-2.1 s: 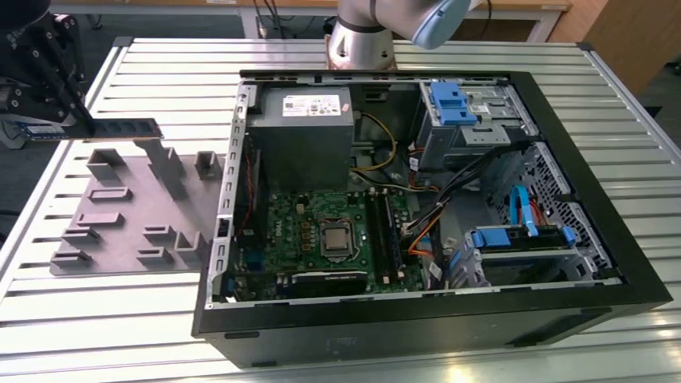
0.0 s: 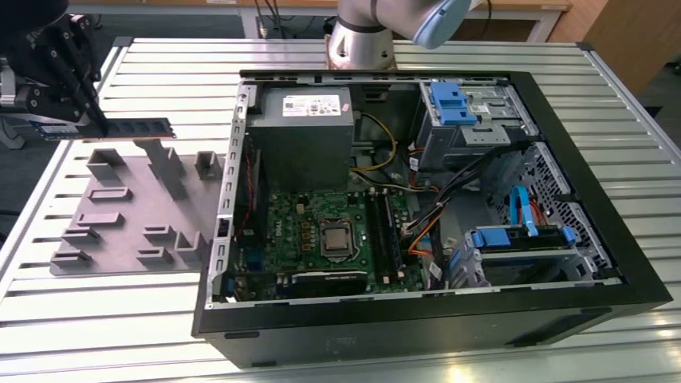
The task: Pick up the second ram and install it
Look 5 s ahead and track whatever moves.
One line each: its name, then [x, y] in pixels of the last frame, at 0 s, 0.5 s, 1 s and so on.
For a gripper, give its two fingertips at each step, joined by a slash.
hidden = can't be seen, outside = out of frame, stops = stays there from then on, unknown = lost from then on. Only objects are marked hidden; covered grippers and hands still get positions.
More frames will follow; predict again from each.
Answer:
blue RAM stick: [103, 129] [107, 129] [110, 129] [113, 129] [116, 129] [119, 129] [122, 129] [124, 129] [127, 129] stops
gripper: [105, 138]/[103, 141] [108, 138]/[106, 141] [110, 138]/[109, 141] [112, 138]/[111, 141] [114, 138]/[113, 141] [116, 138]/[115, 141] [118, 138]/[117, 141] [124, 138]/[123, 141] [126, 138]/[125, 141] stops

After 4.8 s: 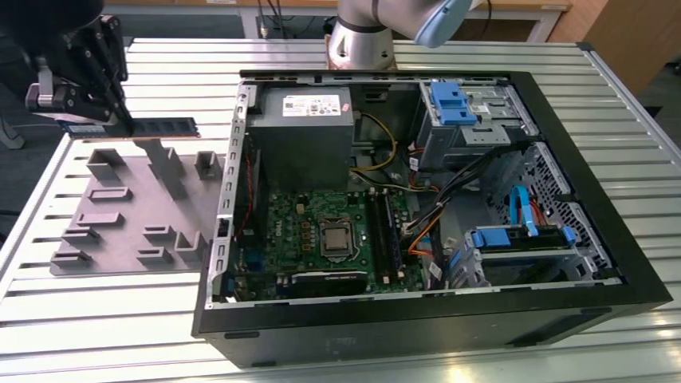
blue RAM stick: [130, 129] [132, 129] [134, 129] [137, 129] [141, 128] [146, 128] [151, 128] [156, 128] [161, 128] [166, 128] [172, 128]
gripper: [129, 138]/[128, 141] [131, 138]/[129, 141] [132, 138]/[131, 141] [135, 138]/[134, 141] [140, 138]/[139, 141] [144, 138]/[143, 141] [149, 138]/[148, 141] [153, 138]/[152, 141] [159, 138]/[158, 141] [165, 138]/[164, 141] [172, 138]/[171, 140]

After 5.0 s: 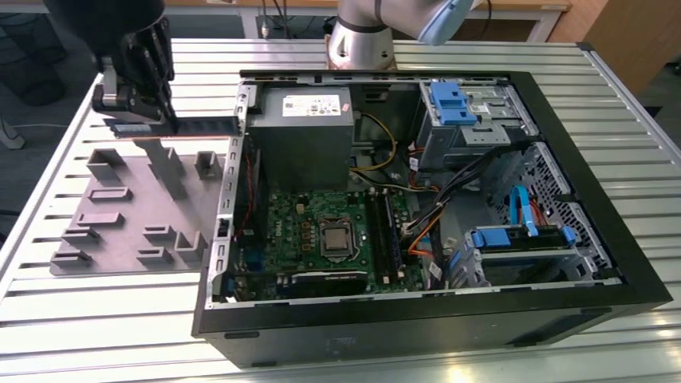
blue RAM stick: [172, 128] [178, 128] [184, 128] [188, 127] [193, 127] [199, 126] [207, 126] [215, 126] [223, 126] [231, 126] [240, 126]
gripper: [172, 138]/[171, 140] [177, 137]/[177, 140] [182, 137]/[181, 140] [186, 137]/[185, 140] [190, 137]/[189, 140] [195, 137]/[195, 140] [203, 137]/[202, 140] [211, 137]/[211, 140] [219, 137]/[219, 140] [227, 137]/[227, 140] [236, 137]/[235, 140]

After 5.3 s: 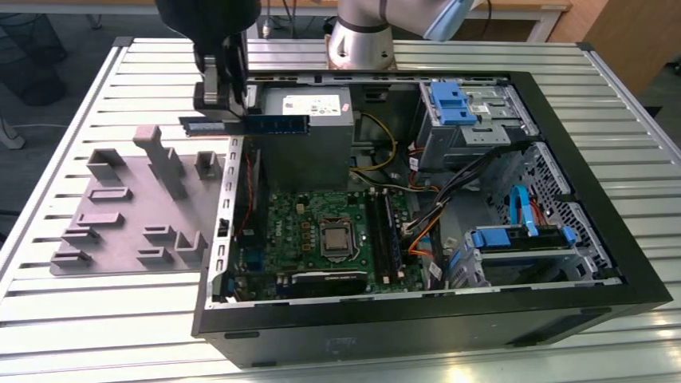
blue RAM stick: [245, 126] [253, 126] [262, 126] [270, 126] [278, 126] [285, 125] [293, 124] [300, 124] [308, 124] [315, 124] [323, 124]
gripper: [240, 137]/[240, 139] [249, 136]/[248, 139] [257, 136]/[256, 139] [265, 136]/[264, 139] [272, 136]/[272, 139] [280, 136]/[280, 139] [287, 136]/[287, 139] [294, 136]/[294, 139] [302, 136]/[302, 139] [309, 135]/[309, 138] [316, 135]/[316, 138]

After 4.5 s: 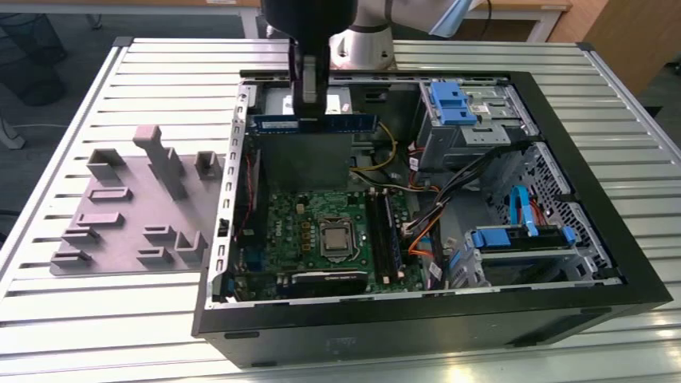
blue RAM stick: [315, 124] [323, 124] [330, 124] [338, 124] [345, 124] [354, 123] [362, 123] [370, 123] stops
gripper: [309, 135]/[309, 138] [316, 135]/[316, 138] [323, 135]/[323, 138] [330, 135]/[330, 138] [337, 135]/[337, 138] [345, 135]/[345, 138] [353, 135]/[353, 138] [361, 135]/[362, 137] stops

